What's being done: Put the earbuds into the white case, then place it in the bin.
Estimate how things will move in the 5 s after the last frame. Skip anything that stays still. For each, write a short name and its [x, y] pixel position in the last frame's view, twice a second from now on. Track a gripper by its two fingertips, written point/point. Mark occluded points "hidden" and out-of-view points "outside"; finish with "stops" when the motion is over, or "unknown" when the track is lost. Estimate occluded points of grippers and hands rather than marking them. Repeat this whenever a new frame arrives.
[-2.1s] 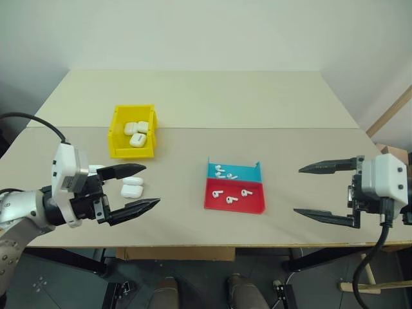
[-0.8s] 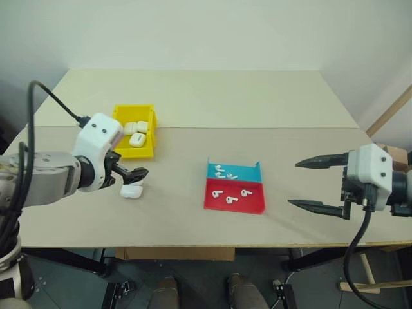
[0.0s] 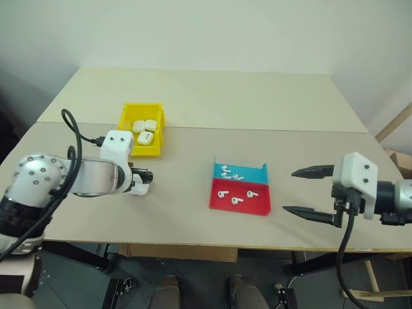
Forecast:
white charging case: [139, 185] [139, 185] [139, 185] [139, 185] [139, 185] [143, 175] [154, 155] [181, 139] [184, 179] [183, 192] [182, 197]
left gripper: [145, 173]/[153, 176] [142, 175]/[151, 180] [134, 184]/[152, 188] [131, 188]/[153, 190] [132, 189]/[153, 190] [135, 179]/[156, 182] [146, 159]/[166, 164] [173, 138]/[196, 151] [179, 170]/[197, 197] [178, 182]/[195, 210] [178, 185]/[194, 215]
right gripper: [291, 174]/[283, 207] [294, 183]/[285, 214] [294, 183]/[285, 215] [295, 184]/[285, 215] [296, 185]/[285, 216] [297, 186]/[286, 216] [295, 180]/[285, 211] [279, 165]/[273, 201] [251, 181]/[252, 214] [245, 191]/[244, 210] [245, 191]/[245, 206]

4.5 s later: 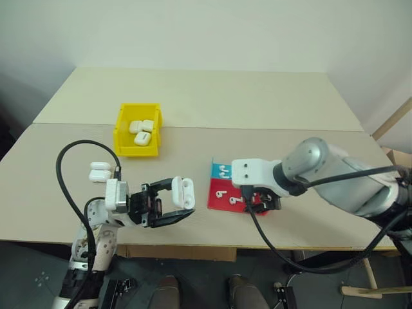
white charging case: [183, 192] [182, 197] [181, 202] [181, 204] [181, 204] [181, 202] [185, 187] [191, 180] [194, 180] [197, 180] [198, 180]
white earbud: hidden hidden [247, 192] [247, 192] hidden hidden [245, 160] [236, 156] [225, 159] [213, 162] [208, 164]
left gripper: [178, 182]/[195, 210] [178, 185]/[194, 215] [177, 189]/[192, 220] [177, 190]/[192, 222] [178, 191]/[192, 222] [178, 189]/[193, 220] [181, 176]/[199, 207] [185, 169]/[205, 201] [188, 169]/[207, 202] [191, 169]/[210, 203] [192, 168]/[212, 203]
right gripper: [245, 191]/[244, 210] [245, 191]/[245, 206] [245, 190]/[245, 203] [245, 191]/[245, 200] [246, 191]/[246, 196] [246, 187]/[246, 194] [245, 164]/[241, 173] [234, 150]/[230, 161] [221, 152]/[218, 166] [209, 154]/[207, 170] [203, 156]/[202, 172]

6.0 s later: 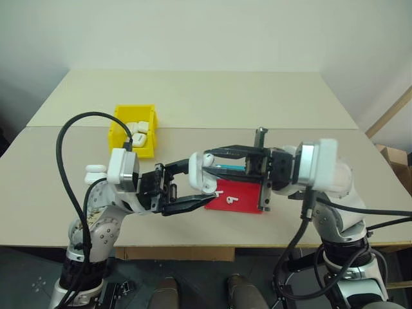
white charging case: [203, 173] [201, 179] [200, 186] [199, 189] [185, 191] [155, 202] [162, 202] [166, 200] [166, 202] stops
white earbud: [208, 161] [206, 166] [206, 173] [206, 179] [191, 184] [161, 194] [166, 194] [170, 193] [170, 194] stops
left gripper: [196, 163]/[217, 196] [195, 169]/[214, 202] [195, 174]/[213, 208] [194, 177]/[212, 212] [180, 179]/[197, 212] [150, 190]/[166, 221] [157, 190]/[174, 221] [161, 190]/[178, 220] [161, 191]/[178, 221] stops
right gripper: [204, 152]/[202, 168] [202, 157]/[201, 174] [202, 161]/[201, 180] [209, 157]/[207, 186] [223, 152]/[221, 178] [235, 141]/[235, 158] [220, 153]/[222, 164] [215, 161]/[217, 168] [215, 162]/[216, 169] stops

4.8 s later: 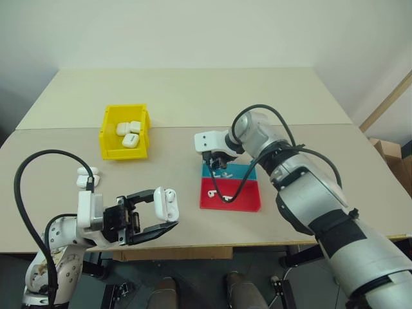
right gripper: [213, 164]/[214, 171] [213, 165]/[214, 171] [214, 165]/[215, 170] [215, 165]/[216, 169] [215, 164]/[216, 169] [216, 166]/[217, 171] [216, 167]/[217, 173] [218, 166]/[218, 171] [220, 166]/[221, 171] stops

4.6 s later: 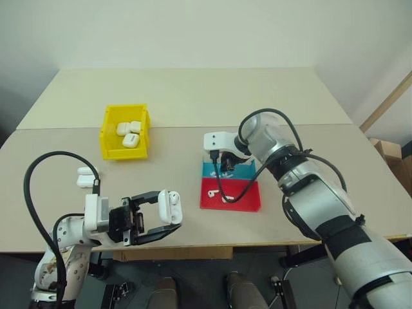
white charging case: [170, 207] [170, 206] [170, 201] [181, 184] [199, 170] [205, 172] [210, 171] stops
white earbud: [174, 199] [174, 198] [174, 193] [185, 175] [204, 162] [209, 164] [216, 162] stops
white earbud: hidden hidden hidden [241, 113] [238, 126] [223, 149] [218, 164] [215, 171] [215, 173] [217, 175] [218, 176]
left gripper: [165, 194]/[182, 225] [165, 194]/[182, 224] [165, 189]/[182, 219] [176, 173]/[193, 202] [195, 160]/[212, 190] [200, 162]/[218, 192] [205, 162]/[223, 192] stops
right gripper: [221, 167]/[222, 172] [221, 168]/[222, 173] [227, 139]/[226, 145] [240, 109]/[236, 119] [237, 121]/[232, 132] [221, 144]/[218, 155] [216, 158]/[212, 169] [214, 165]/[210, 175] [214, 165]/[209, 181] [218, 158]/[211, 181] [234, 133]/[231, 145]

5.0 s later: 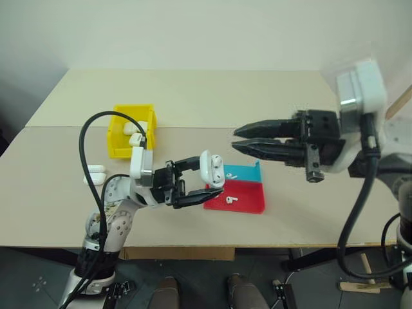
white charging case: [212, 169] [214, 170] [215, 172] [215, 172] [215, 173] [218, 176] [215, 174] [172, 135] [144, 114] [134, 121] hidden
left gripper: [207, 161]/[224, 190] [208, 161]/[226, 190] [209, 163]/[225, 191] [209, 164]/[225, 192] [210, 164]/[225, 193] [212, 167]/[226, 195] [210, 165]/[223, 193] [164, 130]/[181, 149] [135, 114]/[155, 121] [126, 116]/[153, 118] [126, 109]/[162, 108]
right gripper: [234, 133]/[231, 145] [197, 143]/[196, 148] [199, 151]/[199, 154] [210, 145]/[210, 149] [206, 142]/[206, 146] [203, 157]/[203, 160] [214, 136]/[214, 140] [236, 122]/[235, 125] [241, 126]/[241, 129] [244, 135]/[244, 137] [247, 138]/[247, 140]

